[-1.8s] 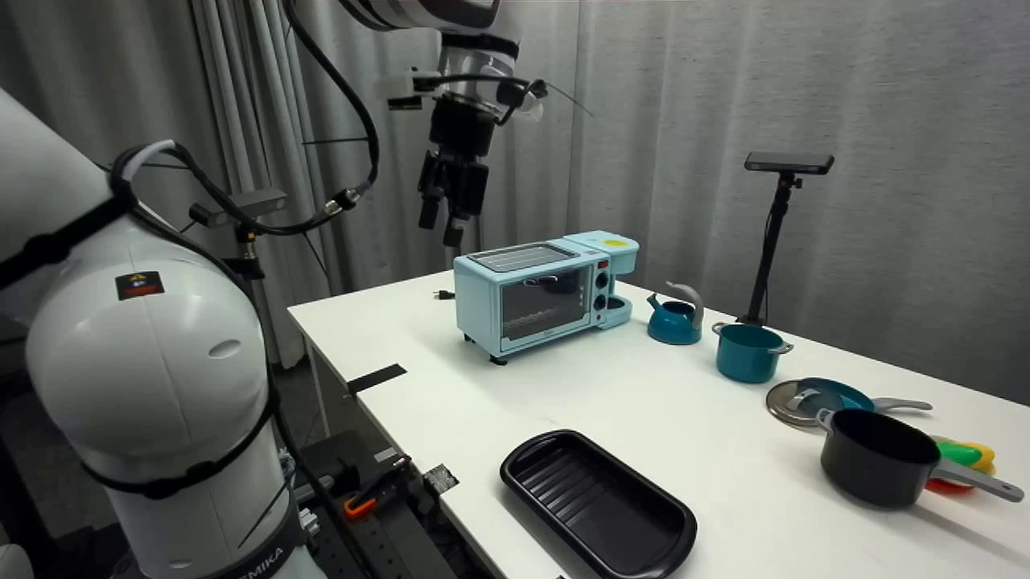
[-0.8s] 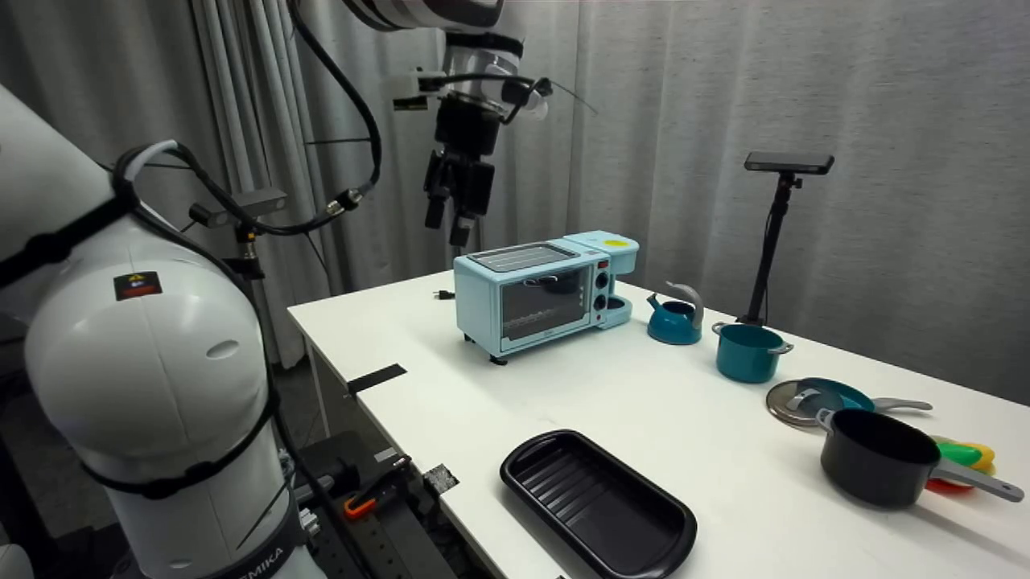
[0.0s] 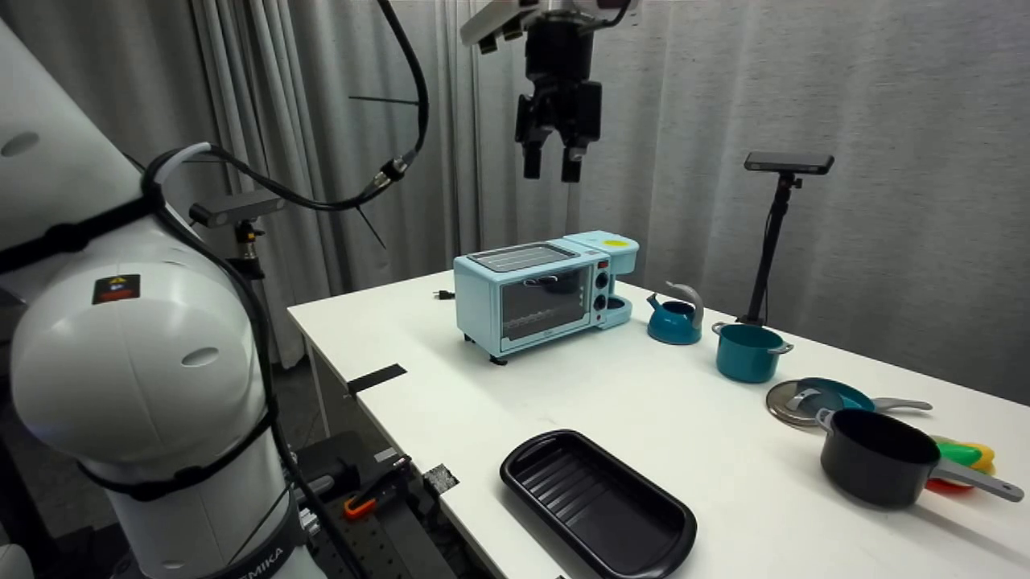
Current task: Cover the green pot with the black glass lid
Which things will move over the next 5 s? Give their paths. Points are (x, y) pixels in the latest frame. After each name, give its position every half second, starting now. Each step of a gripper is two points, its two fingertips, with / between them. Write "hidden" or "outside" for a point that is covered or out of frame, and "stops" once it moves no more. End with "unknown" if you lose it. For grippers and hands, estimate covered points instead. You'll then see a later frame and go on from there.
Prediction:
gripper: (573, 181)/(537, 178) (597, 174)/(558, 174) (605, 170)/(566, 170) (656, 178)/(615, 177) (741, 216)/(695, 210) (783, 270)/(736, 259) (806, 274)/(758, 263) (806, 276)/(758, 265) (815, 329)/(765, 313) (815, 367)/(768, 349) (823, 374)/(775, 356)

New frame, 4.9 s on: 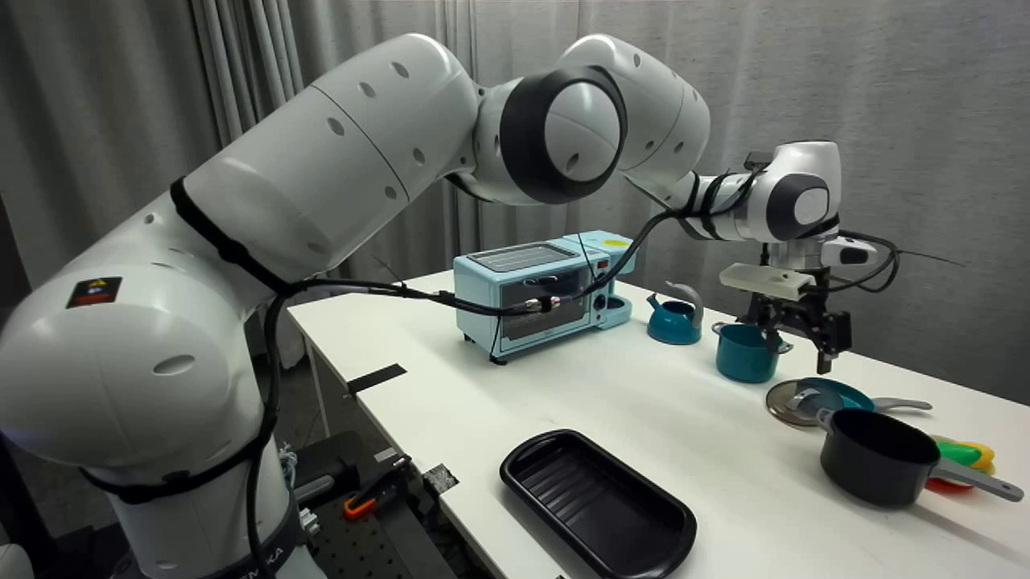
black glass lid: (800, 404) (800, 404) (800, 404) (800, 404) (800, 404) (801, 402) (797, 399) (807, 402) (812, 378) (813, 353) (792, 332)
gripper: (823, 372)/(775, 354) (823, 391)/(777, 372) (817, 404)/(771, 384) (816, 405)/(770, 385) (816, 406)/(771, 386) (805, 407)/(773, 392) (795, 398)/(786, 394) (809, 404)/(800, 400) (838, 394)/(828, 390) (808, 351)/(799, 347) (796, 328)/(787, 324)

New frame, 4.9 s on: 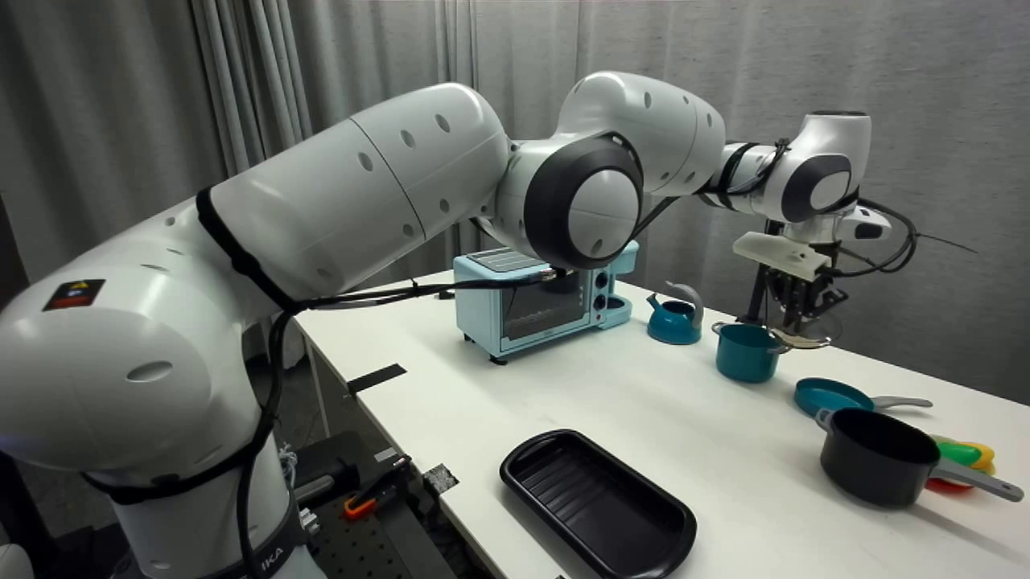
black glass lid: (800, 335) (771, 325) (766, 330) (762, 335) (772, 337) (775, 331) (772, 328) (774, 337) (781, 350) stops
gripper: (800, 331)/(791, 327) (774, 323)/(767, 318) (746, 323)/(739, 319) (758, 335)/(751, 330) (771, 335)/(764, 330) (780, 328)/(772, 323) (775, 323)/(768, 319) (774, 323)/(765, 317) (795, 331)/(762, 312) (811, 337)/(770, 313) (803, 342)/(765, 317)

